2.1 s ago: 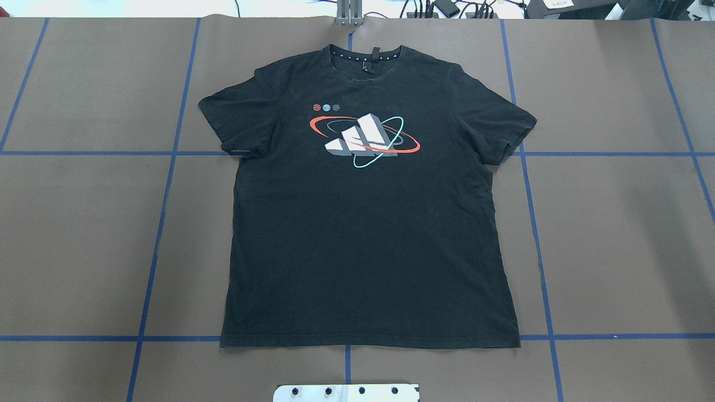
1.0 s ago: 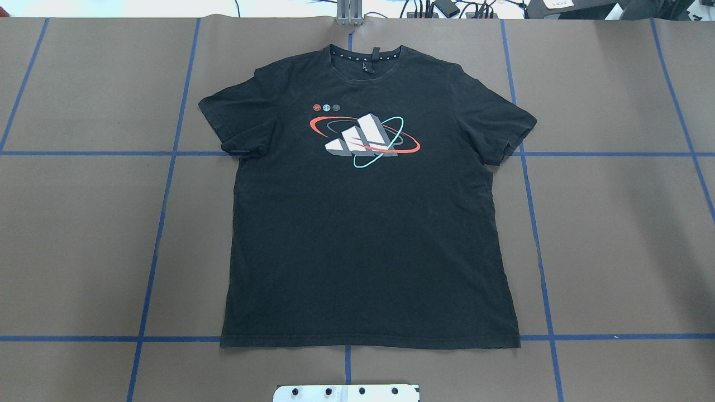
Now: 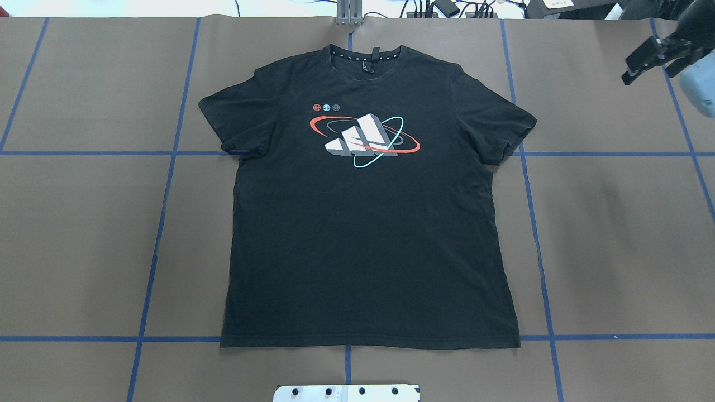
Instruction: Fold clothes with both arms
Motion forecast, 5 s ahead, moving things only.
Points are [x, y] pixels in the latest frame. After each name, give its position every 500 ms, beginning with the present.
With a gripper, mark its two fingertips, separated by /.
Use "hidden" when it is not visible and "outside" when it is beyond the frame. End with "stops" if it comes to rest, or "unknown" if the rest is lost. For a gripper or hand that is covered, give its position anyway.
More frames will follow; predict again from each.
robot's left gripper: outside outside outside/[4, 61] stops
robot's right gripper: [625, 81]/[666, 74] [557, 83]/[593, 81] [527, 101]/[560, 101] [518, 114]/[546, 113] [518, 119]/[541, 118] [527, 120]/[531, 120] [522, 107]/[522, 107] [481, 86]/[481, 86] [433, 84]/[433, 84] [412, 93]/[412, 93] [403, 89]/[404, 89]

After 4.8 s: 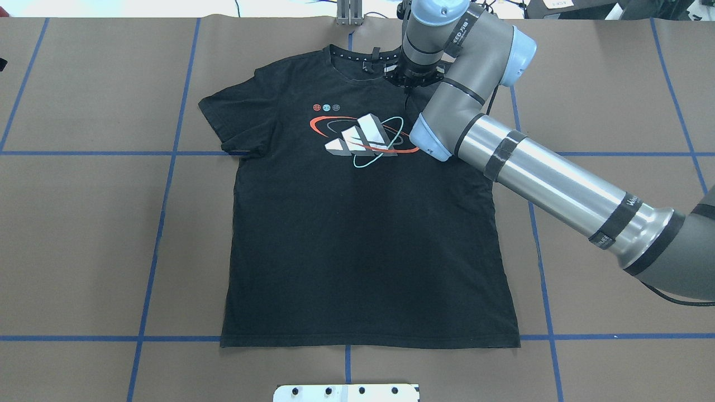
robot's left gripper: outside/[3, 66] outside/[4, 66] [29, 56]/[57, 74] [106, 59]/[138, 68] [165, 79]/[198, 86] [188, 89]/[218, 95] [195, 95]/[216, 99] [196, 97]/[214, 101] [203, 99]/[208, 100] [206, 99]/[206, 99] [219, 90]/[219, 90]
robot's right gripper: [405, 90]/[405, 90] [394, 90]/[406, 90] [383, 83]/[420, 85] [433, 96]/[474, 94] [523, 120]/[564, 113] [553, 127]/[593, 119] stops

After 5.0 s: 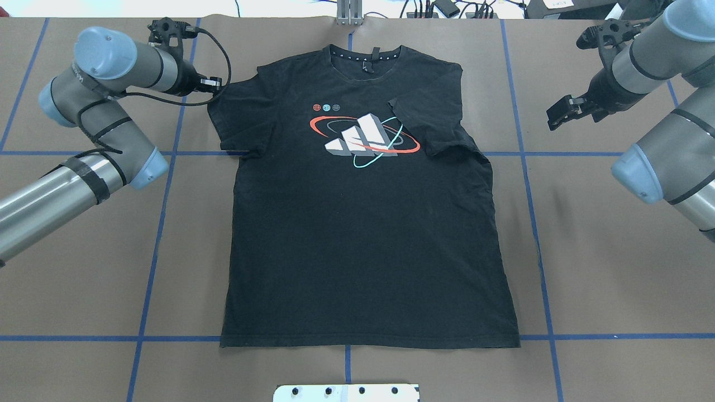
robot's left gripper: [218, 90]/[219, 90] [258, 73]/[259, 73] [308, 95]/[309, 95] [327, 99]/[327, 98] [320, 97]/[332, 93] [300, 106]/[336, 100] [247, 149]/[284, 147] [210, 223]/[247, 223] [207, 296]/[246, 296] [214, 329]/[250, 329] [223, 339]/[247, 339]
robot's right gripper: [552, 126]/[592, 119] [551, 126]/[591, 118] [551, 126]/[591, 118] [551, 127]/[591, 119] [550, 128]/[591, 120] [544, 132]/[585, 128] [530, 178]/[572, 178] [512, 256]/[557, 258] [502, 320]/[549, 322] [498, 329]/[546, 331] [498, 328]/[546, 330]

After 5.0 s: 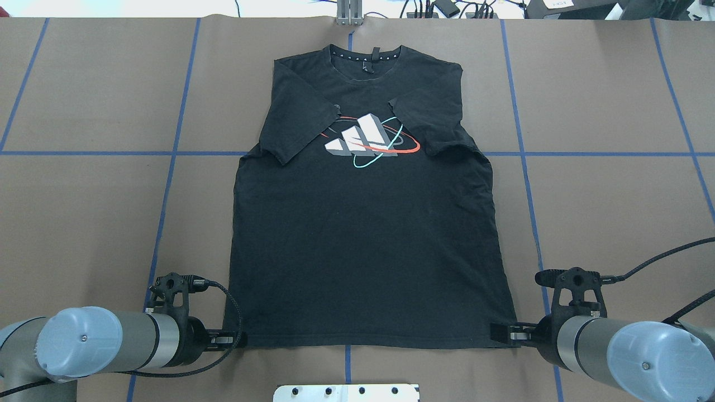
black printed T-shirt: [366, 208] [366, 208] [366, 208] [366, 208] [366, 208] [366, 208] [366, 208] [366, 208] [366, 208] [367, 209] [357, 239]
robot's left gripper: [223, 339]/[247, 339] [222, 341]/[246, 341] [227, 342]/[234, 342] [231, 341]/[232, 341] [233, 340]/[234, 340] [235, 339]/[236, 339] [237, 339]/[238, 339] [238, 340]/[239, 340] [238, 340]/[239, 340] [236, 346]/[236, 346] [209, 372]/[210, 372]
robot's right gripper: [498, 328]/[546, 330] [498, 329]/[546, 331] [498, 329]/[546, 331] [500, 329]/[548, 331] [498, 332]/[545, 333] [496, 328]/[538, 329] [504, 331]/[531, 331] [507, 338]/[524, 338] [514, 341]/[515, 341] [516, 346]/[517, 346] [513, 371]/[515, 371]

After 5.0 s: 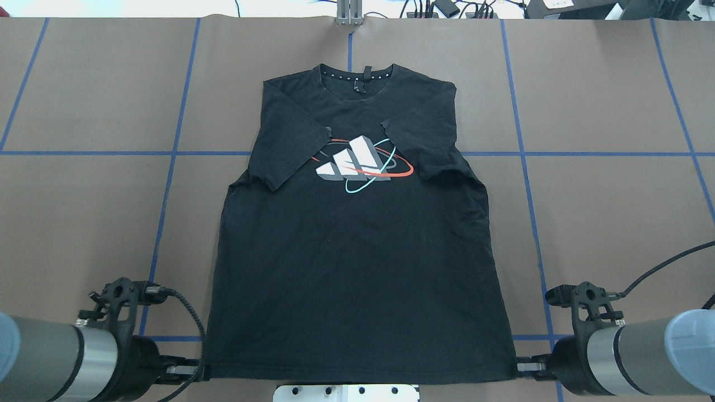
black printed T-shirt: [357, 238] [349, 273] [351, 261] [353, 242] [356, 224] [355, 214] [354, 205] [353, 198] [352, 196] stops
robot's left gripper: [210, 371]/[211, 371] outside outside [188, 310]/[189, 309] [200, 232]/[201, 232] [209, 179]/[210, 178] [222, 142]/[223, 142] [239, 123]/[240, 123] stops
robot's right gripper: [514, 370]/[515, 370] outside outside [561, 328]/[562, 328] [548, 265]/[549, 266] [517, 214]/[518, 214] [496, 164]/[497, 164] [480, 136]/[481, 136] [476, 132]/[476, 132] [479, 138]/[480, 138] [484, 141]/[485, 141]

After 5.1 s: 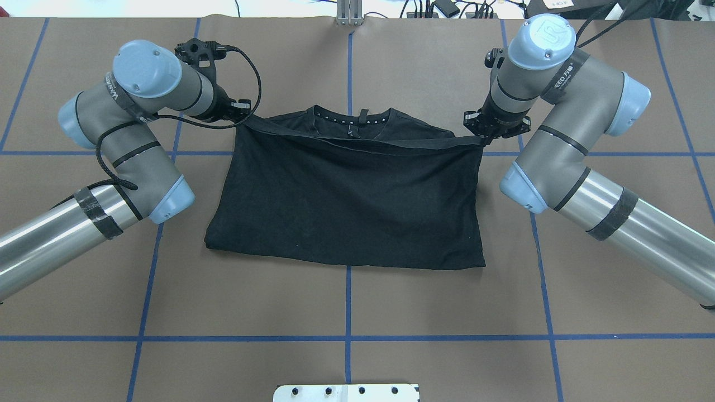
robot's left gripper: [238, 118]/[239, 118] [237, 117]/[238, 117] [229, 111]/[239, 111] [201, 114]/[237, 118] [179, 168]/[215, 174] [194, 233]/[226, 237] [205, 246]/[233, 249] [206, 247]/[232, 249] [209, 246]/[233, 248] [220, 247]/[225, 247] [221, 244]/[222, 244]
robot's right gripper: [486, 141]/[487, 141] [490, 137]/[491, 137] [494, 136]/[496, 136] [479, 125]/[514, 127] [475, 124]/[517, 126] [470, 127]/[512, 130] stops

